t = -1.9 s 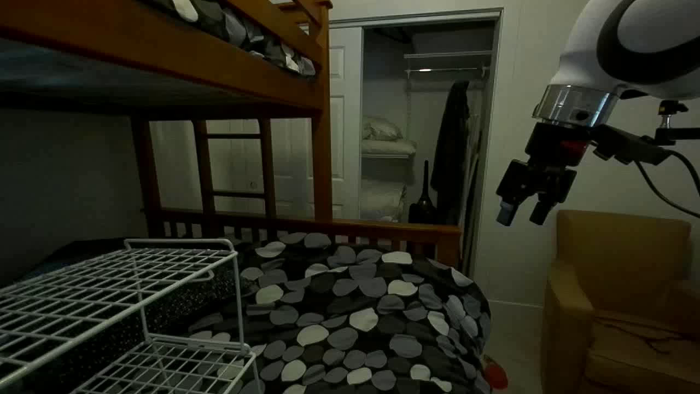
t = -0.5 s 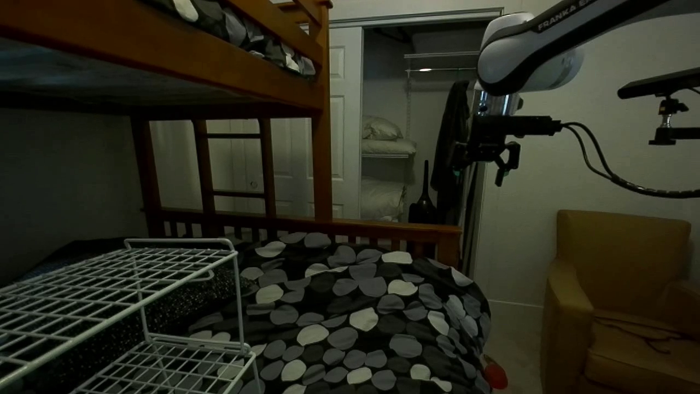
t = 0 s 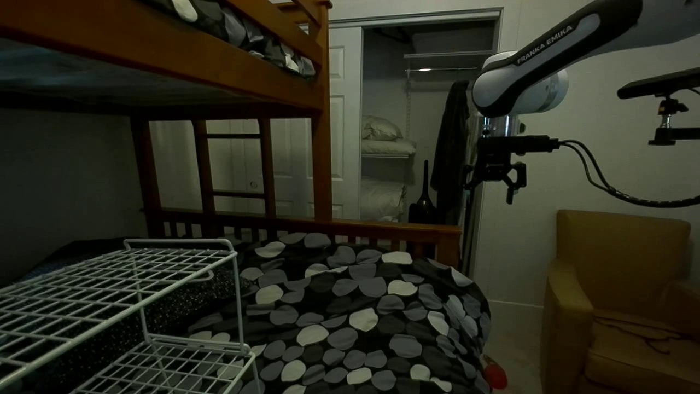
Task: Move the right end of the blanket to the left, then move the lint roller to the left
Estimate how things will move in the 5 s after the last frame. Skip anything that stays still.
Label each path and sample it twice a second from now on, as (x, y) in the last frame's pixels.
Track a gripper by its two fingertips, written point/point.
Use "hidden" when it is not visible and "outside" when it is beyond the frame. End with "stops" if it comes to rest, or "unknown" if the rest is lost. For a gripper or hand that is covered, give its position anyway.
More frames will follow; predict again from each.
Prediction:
gripper: (508, 203)/(473, 204) (507, 202)/(472, 203) (506, 208)/(473, 208) (486, 228)/(458, 226) (483, 233)/(456, 231) (489, 242)/(462, 240) (486, 254)/(460, 252) (472, 267)/(449, 260) (461, 271)/(441, 261) (463, 279)/(445, 267) (455, 281)/(448, 276)

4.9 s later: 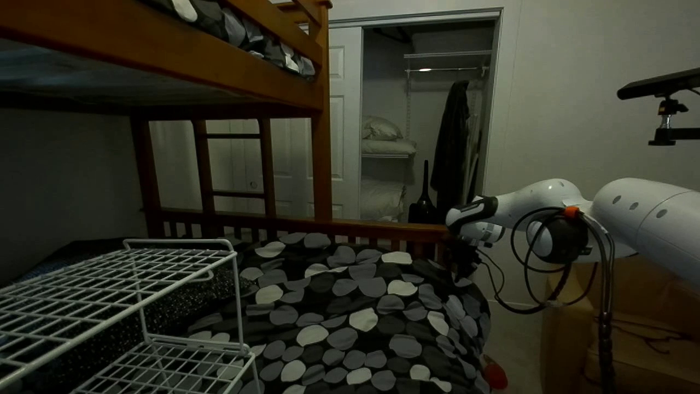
gripper: (458, 282)/(448, 275) (449, 276)/(449, 276) (443, 271)/(442, 270) (426, 271)/(426, 271) (408, 299)/(407, 299) (400, 309)/(399, 309) (391, 335)/(391, 335) (389, 341)/(388, 341) (386, 341)/(385, 342) (361, 366)/(360, 366) (352, 376)/(350, 378)

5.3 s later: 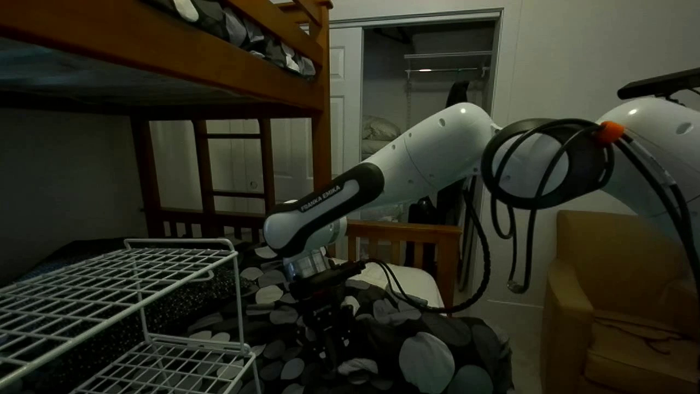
gripper: (348, 360)/(335, 367) (327, 311)/(290, 321) (376, 258)/(349, 276) (395, 242)/(373, 262) (397, 232)/(378, 251) (402, 224)/(391, 241) (403, 227)/(392, 243) (406, 246)/(396, 258) (400, 260)/(391, 271) (389, 269)/(379, 281) (384, 277)/(376, 286)

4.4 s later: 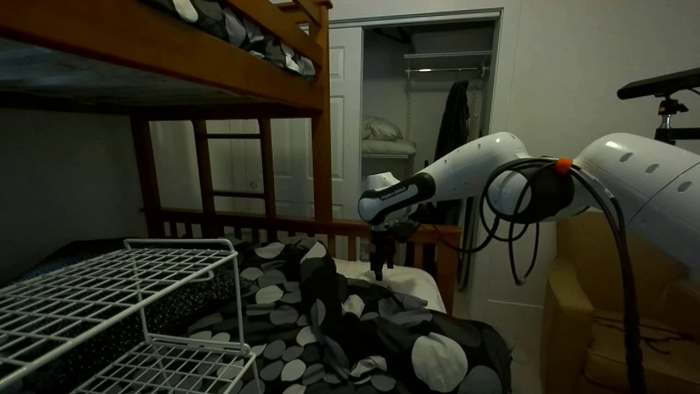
white lint roller with grey handle: (388, 289) (388, 289) (388, 289) (388, 289) (388, 289) (386, 288) (378, 266) (368, 263) (357, 278) (346, 298) (336, 314)
gripper: (391, 268)/(381, 280) (385, 275)/(375, 286) (382, 278)/(377, 284) (386, 278)/(376, 289) (383, 287)/(375, 296) (382, 287)/(375, 294) (376, 257)/(369, 264) (365, 252)/(356, 258) (353, 273)/(343, 279) (345, 282)/(332, 290) (343, 261)/(325, 270)

